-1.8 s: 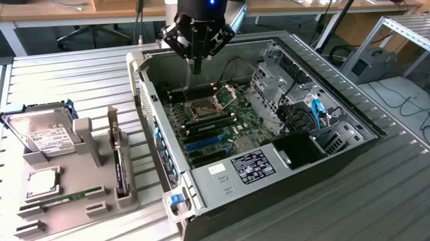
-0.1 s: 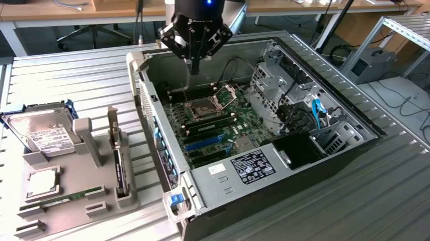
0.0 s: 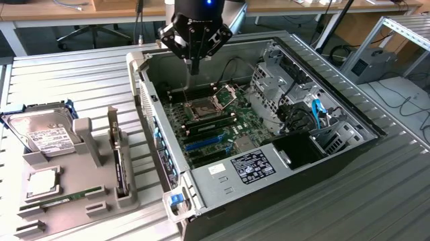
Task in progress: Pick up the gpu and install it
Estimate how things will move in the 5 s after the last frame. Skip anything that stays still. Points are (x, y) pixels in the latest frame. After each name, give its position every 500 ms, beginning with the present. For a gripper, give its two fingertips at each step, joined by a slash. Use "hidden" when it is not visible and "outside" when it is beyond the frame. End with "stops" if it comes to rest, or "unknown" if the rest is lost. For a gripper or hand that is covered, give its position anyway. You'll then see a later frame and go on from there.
black robot gripper: (193, 74)/(197, 74) (193, 74)/(196, 74) (192, 74)/(195, 74) (191, 74)/(194, 74) (190, 75)/(193, 75) (189, 75)/(192, 75) (188, 75)/(191, 75) (187, 75)/(191, 75) stops

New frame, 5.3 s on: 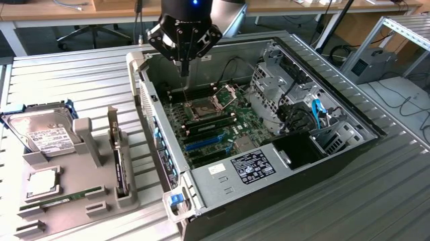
black robot gripper: (183, 76)/(187, 76) (183, 76)/(186, 76) (182, 76)/(185, 76) (181, 76)/(184, 76) (180, 76)/(183, 76) (179, 76)/(182, 76) (178, 77)/(181, 77) (177, 77)/(180, 77) stops

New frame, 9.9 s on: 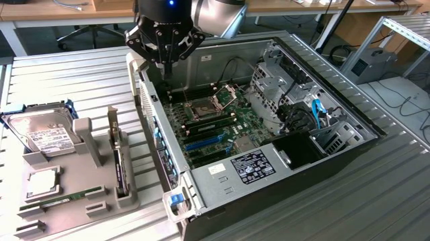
black robot gripper: (167, 79)/(171, 79) (166, 79)/(170, 79) (165, 79)/(169, 79) (164, 80)/(168, 79) (163, 80)/(167, 79) (162, 80)/(166, 80) (160, 80)/(165, 80) (159, 80)/(163, 80) stops

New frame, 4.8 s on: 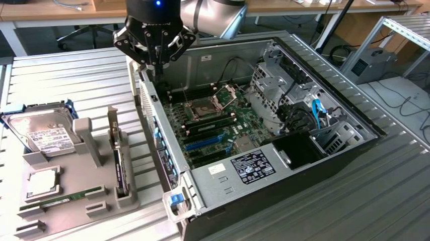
black robot gripper: (157, 80)/(161, 80) (156, 81)/(160, 80) (155, 81)/(159, 81) (154, 81)/(158, 81) (153, 81)/(157, 81) (151, 81)/(156, 81) (150, 82)/(155, 81) (149, 82)/(154, 82) stops

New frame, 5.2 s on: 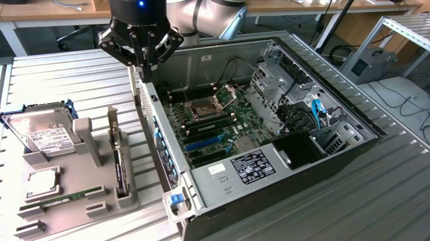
black robot gripper: (145, 82)/(150, 82) (144, 83)/(149, 82) (143, 83)/(148, 82) (142, 83)/(147, 82) (141, 83)/(146, 82) (140, 83)/(145, 83) (139, 83)/(144, 83) (138, 84)/(142, 83) stops

